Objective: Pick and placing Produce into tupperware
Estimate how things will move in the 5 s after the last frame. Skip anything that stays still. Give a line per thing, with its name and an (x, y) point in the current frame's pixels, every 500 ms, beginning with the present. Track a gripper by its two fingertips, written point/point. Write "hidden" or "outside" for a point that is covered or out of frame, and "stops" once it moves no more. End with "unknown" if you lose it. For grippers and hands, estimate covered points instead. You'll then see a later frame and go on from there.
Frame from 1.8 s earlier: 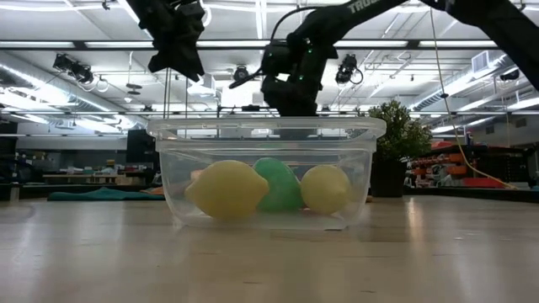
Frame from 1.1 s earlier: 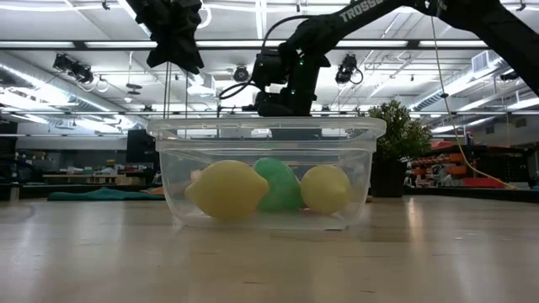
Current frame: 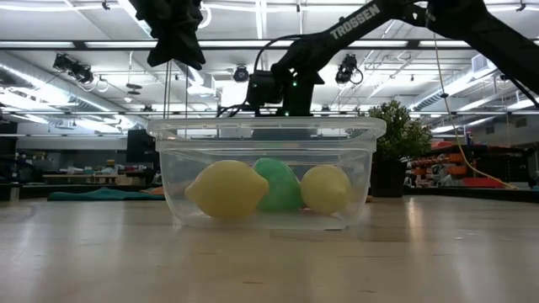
pink-orange peach: hidden hidden hidden (289, 179) (294, 134) (318, 82) (335, 61) (326, 58) (301, 104) (288, 145) (293, 166)
green lime: (275, 185) (275, 185) (275, 185) (275, 185) (275, 185) (275, 185) (275, 185) (275, 185) (275, 185) (268, 186) (255, 186)
robot's right gripper: (274, 180)/(294, 180) (271, 189)/(291, 188) (274, 189)/(288, 188) (276, 182)/(289, 182) (285, 140)/(295, 143) (309, 83)/(314, 93) (351, 57)/(343, 77) (332, 50)/(321, 75) (299, 120)/(298, 138) (281, 156)/(289, 172) (282, 155)/(291, 175)

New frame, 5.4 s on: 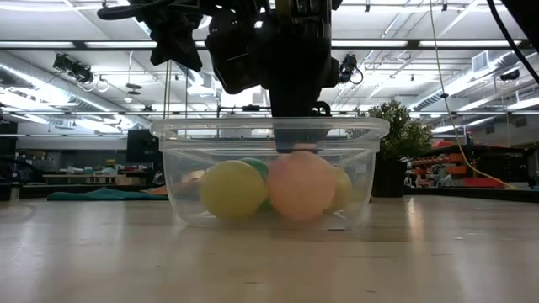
robot's right gripper: (284, 152)/(293, 175) (299, 123)/(304, 147) (280, 49)/(280, 50) (283, 14)/(283, 14) (351, 32)/(351, 32) (406, 32)/(406, 32) (427, 44)/(427, 44) (431, 33)/(431, 33) (422, 34)/(422, 34) (429, 36)/(429, 36) (431, 67)/(431, 67)

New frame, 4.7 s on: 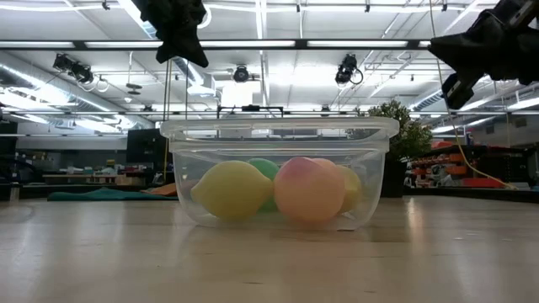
robot's left gripper: (207, 66)/(207, 65) (207, 66)/(207, 65) (207, 66)/(207, 65) (207, 66)/(207, 65) (229, 27)/(229, 27) outside outside outside outside outside outside
robot's right gripper: (428, 45)/(428, 45) (431, 68)/(431, 68) stops

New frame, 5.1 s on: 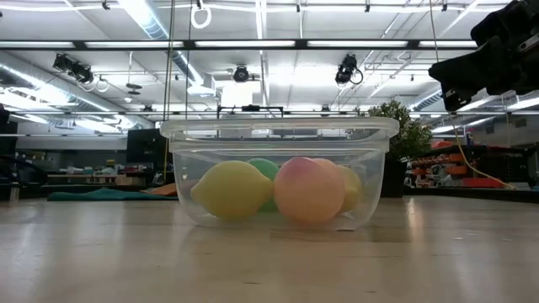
robot's left gripper: outside outside outside outside (133, 2)/(133, 2) (143, 65)/(143, 65) (137, 77)/(136, 77) (136, 84)/(136, 84) stops

